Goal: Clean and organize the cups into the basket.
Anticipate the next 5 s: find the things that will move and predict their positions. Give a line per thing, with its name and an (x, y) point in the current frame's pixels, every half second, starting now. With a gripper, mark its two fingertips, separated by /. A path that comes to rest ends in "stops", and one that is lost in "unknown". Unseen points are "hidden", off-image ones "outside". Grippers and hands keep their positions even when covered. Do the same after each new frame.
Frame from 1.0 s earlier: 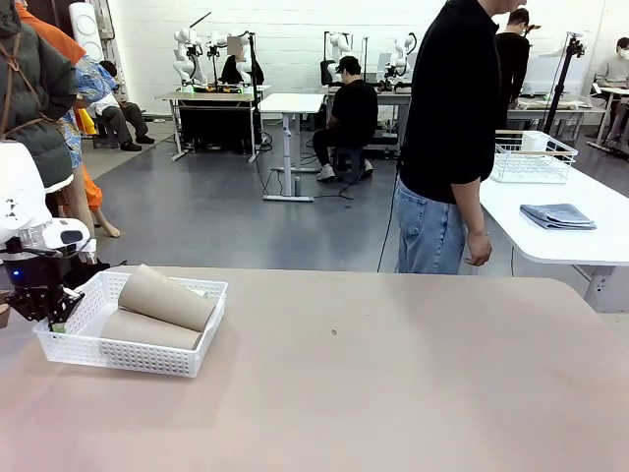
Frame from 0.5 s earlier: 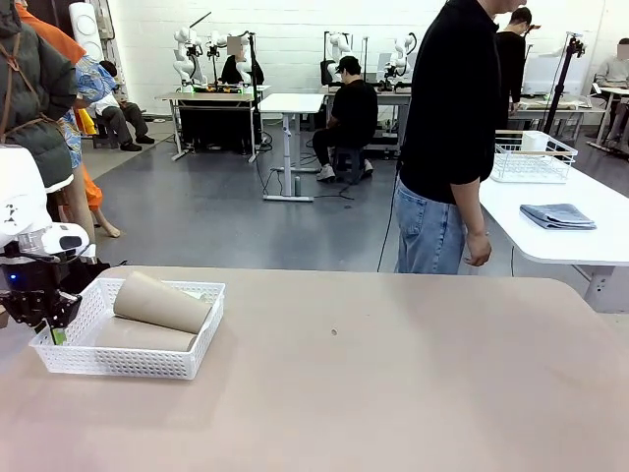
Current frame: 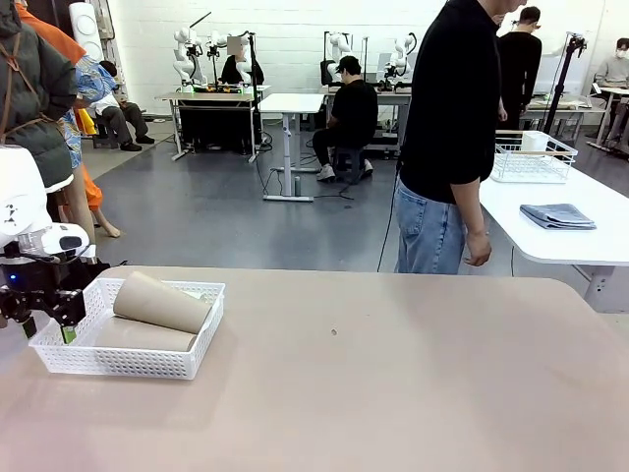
robot's left gripper: (70, 341)/(36, 337) (73, 339)/(30, 334) (72, 338)/(29, 332) (47, 332)/outside (24, 299)/outside (26, 302)/outside (20, 266)/outside outside outside outside outside

